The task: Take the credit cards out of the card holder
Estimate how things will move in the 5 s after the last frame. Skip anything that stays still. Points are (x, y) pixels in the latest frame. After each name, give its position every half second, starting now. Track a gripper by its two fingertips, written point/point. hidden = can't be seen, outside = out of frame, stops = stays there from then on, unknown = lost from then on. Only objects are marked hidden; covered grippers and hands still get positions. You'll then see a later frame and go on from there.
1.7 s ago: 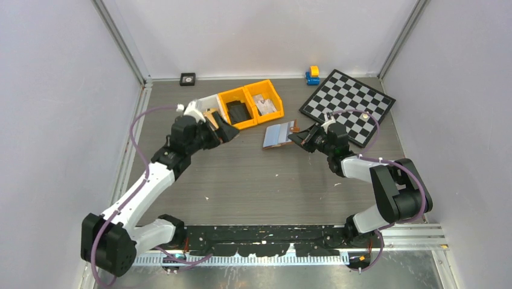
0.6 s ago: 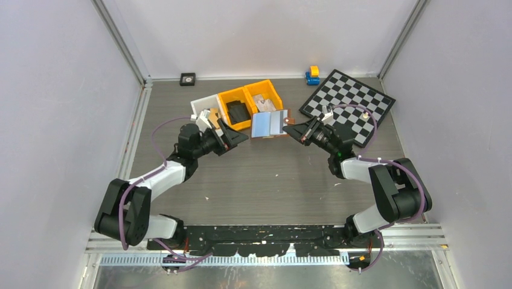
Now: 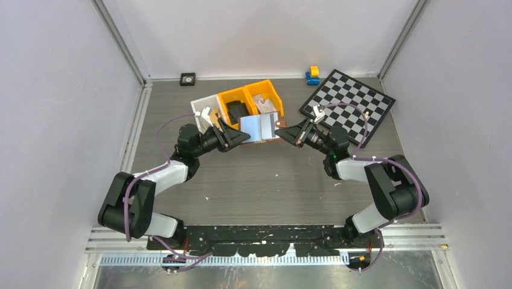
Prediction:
brown card holder: (260, 127) (257, 130) (254, 132) (253, 134) (252, 136) (252, 136) (250, 137) (248, 139) (249, 140) (253, 142) (257, 144)
robot's left gripper: (245, 140)/(250, 135) (250, 142)/(250, 141) (251, 142)/(251, 142) (250, 144)/(250, 144) (249, 144)/(250, 144) (249, 144)/(250, 144) (248, 146)/(252, 142) (250, 145)/(251, 144) (249, 146)/(249, 145) (252, 147)/(253, 146) (255, 149)/(256, 149)
robot's right gripper: (275, 132)/(275, 132) (267, 136)/(267, 136) (264, 138)/(265, 139) (267, 135)/(268, 136) (268, 135)/(269, 136) (267, 136)/(267, 137) (266, 138)/(266, 138) (263, 139)/(263, 139) (263, 140)/(264, 140) (259, 146)/(264, 148) (258, 148)/(260, 149)

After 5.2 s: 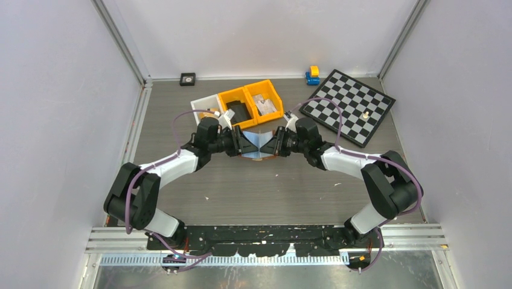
brown card holder: (258, 144) (258, 144) (258, 145) (258, 145) (261, 143) (262, 141) (260, 135) (258, 135) (258, 139) (261, 140) (262, 135)
silver credit card: hidden hidden (252, 145) (252, 145) (254, 143) (255, 140) (252, 134) (251, 135) (251, 138) (255, 139) (255, 135)
robot's left gripper: (253, 150)/(257, 148) (245, 147)/(256, 142) (250, 147)/(251, 147) (248, 147)/(248, 147) (251, 144)/(252, 144) (253, 143)/(253, 143) (250, 137)/(251, 137) (248, 138)/(249, 138) (249, 142)/(249, 142) (254, 143)/(254, 142) (252, 138)/(253, 137)
robot's right gripper: (260, 150)/(262, 150) (262, 151)/(264, 152) (262, 148)/(265, 149) (279, 136)/(285, 137) (269, 145)/(270, 145) (266, 142)/(268, 142) (272, 141)/(274, 142) (267, 130)/(269, 131) (266, 137)/(268, 138) (261, 138)/(263, 140) (261, 133)/(261, 133)

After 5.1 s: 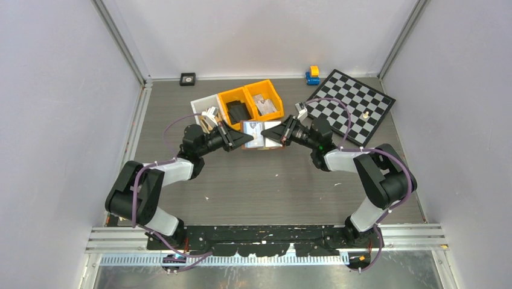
brown card holder: (262, 134) (262, 134) (261, 133) (259, 133) (251, 132) (236, 135) (228, 134) (226, 135) (222, 137) (224, 136) (235, 133)
silver credit card: (255, 134) (255, 134) (257, 133) (259, 132) (265, 130) (267, 114) (265, 105) stops
robot's left gripper: (253, 138)/(253, 137) (252, 136)/(253, 135) (252, 136)/(252, 136) (251, 136)/(251, 135) (242, 134)/(242, 134) (227, 139)/(228, 139) (221, 139)/(221, 138) (217, 139)/(218, 139) (215, 141)/(216, 141) (218, 142)/(218, 142) (227, 139)/(228, 138)
robot's right gripper: (261, 133)/(261, 133) (263, 133)/(263, 133) (265, 131)/(265, 132) (261, 134)/(261, 134) (268, 130)/(268, 130) (272, 110)/(272, 110) (269, 108)/(269, 108) (263, 106)/(266, 106) (267, 113)/(281, 113) (277, 130)/(292, 133) (266, 137)/(274, 140)

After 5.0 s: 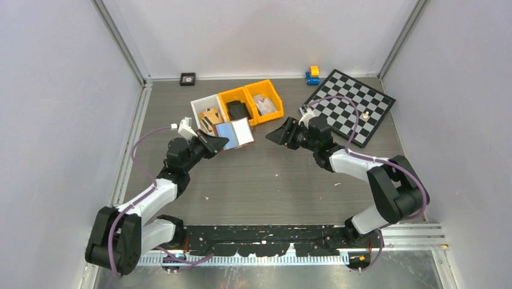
brown card holder: (234, 133) (245, 134) (251, 135) (253, 136) (254, 137) (256, 142) (257, 147) (259, 151) (255, 152) stops
robot's left gripper: (226, 139)/(227, 139) (236, 138)/(236, 138) (243, 138)/(243, 137) (245, 140)/(245, 139) (245, 137)/(245, 137) (246, 140)/(247, 139) (258, 150)/(258, 149) (254, 159)/(262, 155) (244, 146)/(247, 145) (249, 155)/(249, 155) (244, 154)/(244, 154)
robot's right gripper: (267, 136)/(276, 139) (262, 138)/(267, 140) (263, 140)/(263, 140) (264, 139)/(271, 142) (268, 137)/(276, 142) (266, 136)/(267, 137) (256, 144)/(261, 147) (260, 147)/(267, 150) (259, 149)/(266, 151) (251, 155)/(259, 155) (248, 153)/(258, 153)

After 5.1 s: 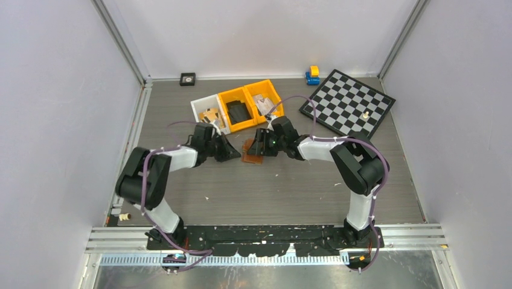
robot's left gripper: (240, 154)/(240, 154) (238, 146)/(238, 146) (239, 145)/(239, 144) (227, 136)/(229, 136) (190, 138)/(211, 135) (182, 142)/(205, 140) (179, 142)/(202, 138) (176, 141)/(199, 136) (177, 148)/(199, 146) (179, 141)/(198, 140) (177, 142)/(197, 141)
robot's right gripper: (248, 153)/(258, 154) (255, 153)/(257, 154) (257, 153)/(257, 153) (275, 139)/(276, 139) (298, 135)/(319, 136) (323, 140)/(344, 141) (333, 138)/(351, 141) (342, 136)/(362, 142) stops

